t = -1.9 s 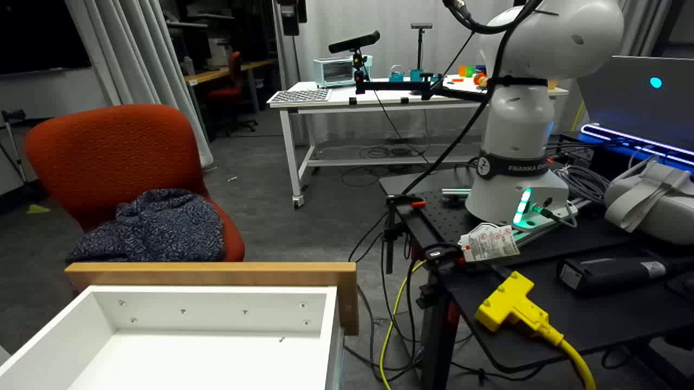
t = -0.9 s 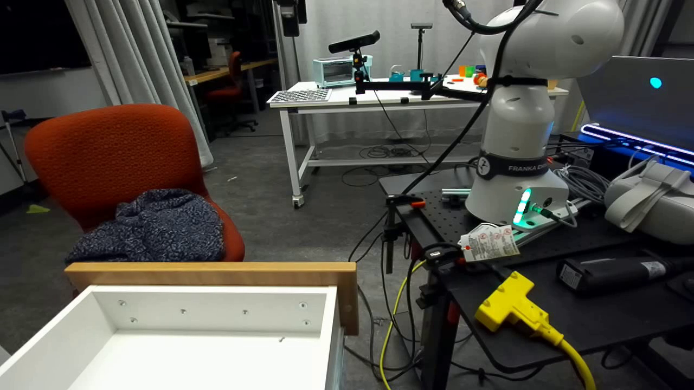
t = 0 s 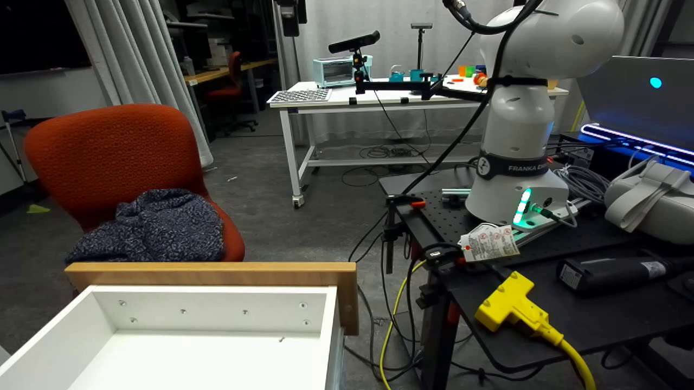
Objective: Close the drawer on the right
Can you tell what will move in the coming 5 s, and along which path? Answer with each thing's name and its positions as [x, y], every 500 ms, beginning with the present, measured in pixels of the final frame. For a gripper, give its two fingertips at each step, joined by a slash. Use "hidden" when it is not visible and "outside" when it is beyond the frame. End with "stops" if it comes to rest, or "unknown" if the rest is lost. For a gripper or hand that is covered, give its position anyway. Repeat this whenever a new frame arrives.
gripper: [299, 22]/[291, 34] [299, 22]/[291, 34] [299, 23]/[291, 35] [293, 23]/[284, 35] [290, 25]/[282, 36] [292, 29]/[285, 39] [273, 29]/[261, 36] [255, 36]/[240, 44] [262, 67]/[249, 79] [274, 130]/[265, 148] [271, 140]/[261, 159]

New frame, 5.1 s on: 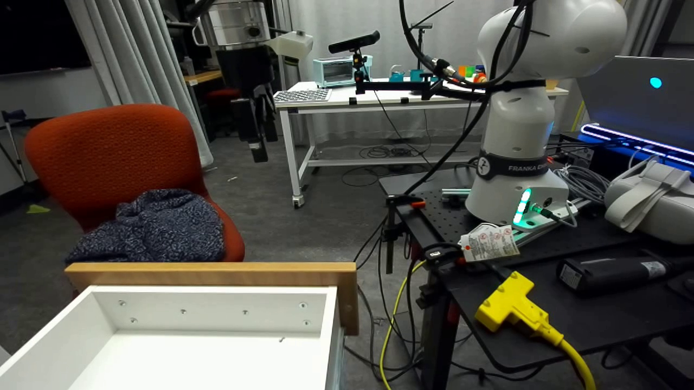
white drawer with wooden front: [195, 331] [195, 331] [195, 331] [195, 331] [195, 331] [194, 333] [190, 339] [181, 355] [164, 378] [125, 388] hidden
gripper: [272, 141]/[262, 160] [285, 174]/[281, 196] [280, 206]/[276, 228] [266, 227]/[264, 235] [260, 253]/[260, 253] [250, 270]/[250, 270] [239, 284]/[239, 284] [223, 311]/[223, 312] [203, 358]/[203, 358] outside [221, 376]/[221, 376]

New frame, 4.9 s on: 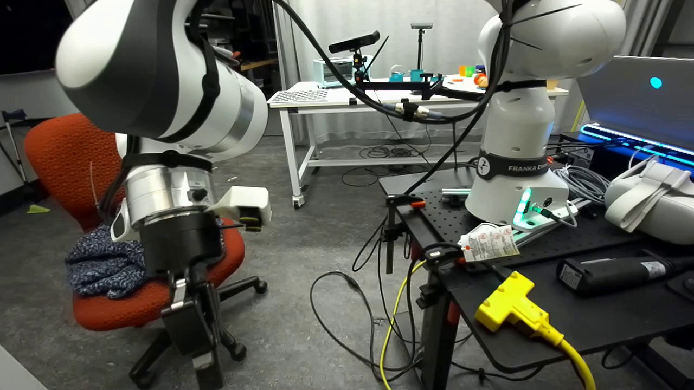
gripper: [217, 387]/[217, 387] [227, 374]/[227, 374] outside outside outside outside [239, 322]/[240, 322] [219, 229]/[219, 229] [231, 158]/[232, 158] [248, 127]/[268, 120] [268, 81]/[314, 56]

